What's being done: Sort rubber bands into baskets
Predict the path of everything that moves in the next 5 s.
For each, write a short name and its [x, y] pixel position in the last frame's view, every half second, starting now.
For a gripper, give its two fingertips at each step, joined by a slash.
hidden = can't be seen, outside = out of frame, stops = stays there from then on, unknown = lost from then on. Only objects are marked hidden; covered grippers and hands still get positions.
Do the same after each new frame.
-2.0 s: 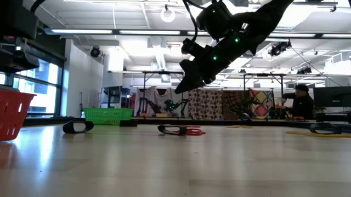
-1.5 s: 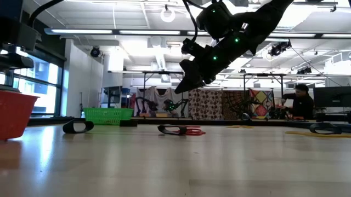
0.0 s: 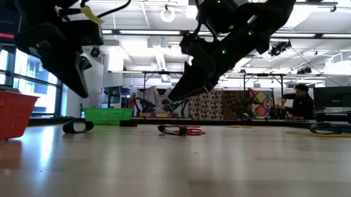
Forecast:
black rubber band: [172, 130] [172, 129] [171, 128] [174, 128] [174, 129] [202, 108] [237, 83] [272, 58] hidden hidden hidden
robot's left gripper: [85, 97]/[84, 97] [111, 82]/[111, 82] [123, 72]/[123, 72] stops
robot's right gripper: [170, 99]/[173, 100] [176, 123]/[180, 123] [178, 129]/[179, 128] [200, 82]/[200, 82] [187, 96]/[190, 98] [180, 128]/[185, 127] [181, 119]/[182, 119] [246, 54]/[246, 54] outside outside outside

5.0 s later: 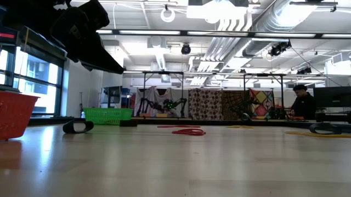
yellow rubber band: [319, 134] [319, 134] [319, 134] [319, 134] [319, 134] [319, 134] [319, 134] [319, 134] [299, 128] [251, 113] [217, 101]
robot's left gripper: [123, 71]/[123, 71] [123, 71]/[123, 71] [125, 68]/[125, 68] [127, 66]/[127, 66] [127, 66]/[127, 66] [126, 66]/[126, 66] [127, 66]/[127, 66] [126, 66]/[126, 66] [126, 66]/[126, 66] [125, 65]/[125, 65] [133, 54]/[132, 52]
robot's right gripper: outside outside [347, 56]/[347, 56] [230, 63]/[230, 63] [241, 106]/[241, 106] [283, 125]/[284, 124] [301, 126]/[301, 122] [310, 140]/[311, 137] [283, 130]/[283, 130] [220, 86]/[220, 86] [203, 62]/[203, 62]

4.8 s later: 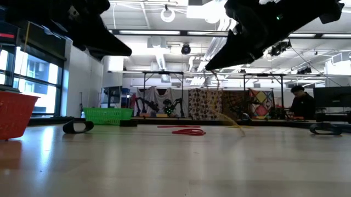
yellow rubber band: [222, 104] [211, 96] [200, 88] [198, 87] [196, 86] [196, 83] [193, 78] [189, 73] [186, 71] [185, 71] [158, 64]
robot's left gripper: [131, 53]/[131, 53] [142, 61]/[140, 58] [150, 63]/[148, 59] [150, 62]/[148, 59] [151, 59]/[150, 55] [152, 57]/[150, 53] [155, 53]/[155, 46] [163, 41]/[162, 31] [186, 48]/[187, 41] [186, 45]/[186, 45] [165, 34]/[165, 34]
robot's right gripper: [207, 69]/[207, 69] [197, 49]/[197, 49] [196, 47]/[196, 47] [196, 48]/[196, 48] [196, 47]/[196, 47] [195, 46]/[195, 46] [190, 36]/[190, 36] [188, 29]/[188, 29] [187, 25]/[187, 25] stops

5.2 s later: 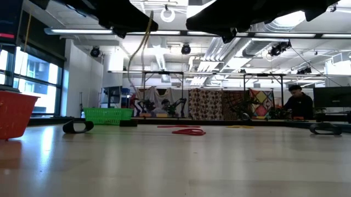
yellow rubber band: [140, 59] hidden hidden [8, 104] hidden hidden hidden hidden hidden hidden hidden
robot's left gripper: [158, 28]/[158, 28] [114, 7]/[114, 7] outside outside outside outside outside outside outside outside [15, 60]/outside
robot's right gripper: [188, 24]/[188, 26] [189, 23]/[188, 31] [190, 28]/[189, 36] [190, 29]/[189, 36] [191, 29]/[189, 36] [191, 29]/[189, 36] [191, 30]/[190, 37] [191, 30]/[190, 37] [191, 30]/[190, 37] [191, 30]/[190, 37] [192, 33]/[191, 40]

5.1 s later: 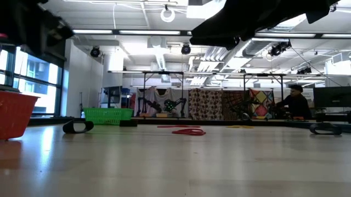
robot's left gripper: [37, 54]/[20, 45] [92, 30]/[91, 30] [117, 33]/[117, 33] [118, 37]/[118, 37] [117, 37]/[117, 37] [117, 37]/[117, 37] [118, 39]/[118, 39] [117, 46]/[117, 46] [119, 47]/[119, 47] [120, 48]/[120, 48] [124, 51]/[124, 51]
robot's right gripper: [193, 35]/[191, 42] [211, 64]/[209, 69] [295, 91]/[289, 91] [323, 122]/[319, 119] [322, 128]/[320, 127] [328, 116]/[328, 116] outside outside outside outside [231, 78]/[233, 85]

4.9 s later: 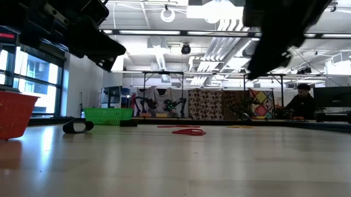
red rubber band: [189, 132] [189, 132] [189, 132] [189, 132] [188, 132] [179, 124] [170, 115] [169, 112] [169, 110] hidden hidden
robot's left gripper: [124, 51]/[124, 51] [125, 52]/[125, 52] [127, 54]/[127, 54] [131, 60]/[130, 60] [135, 77]/[133, 74] [143, 76]/[142, 75] [159, 96]/[157, 97] [159, 103]/[157, 105] [155, 96]/[155, 96] [136, 73]/[136, 73] [119, 77]/[119, 77]
robot's right gripper: [252, 70]/[252, 78] [205, 104]/[212, 106] [207, 131]/[211, 130] [196, 118]/[196, 118] [192, 135]/[198, 133] [182, 121]/[182, 121] [166, 101]/[166, 101] [163, 96]/[163, 96] [163, 97]/[164, 97] [165, 97]/[172, 97] [167, 100]/[174, 99]

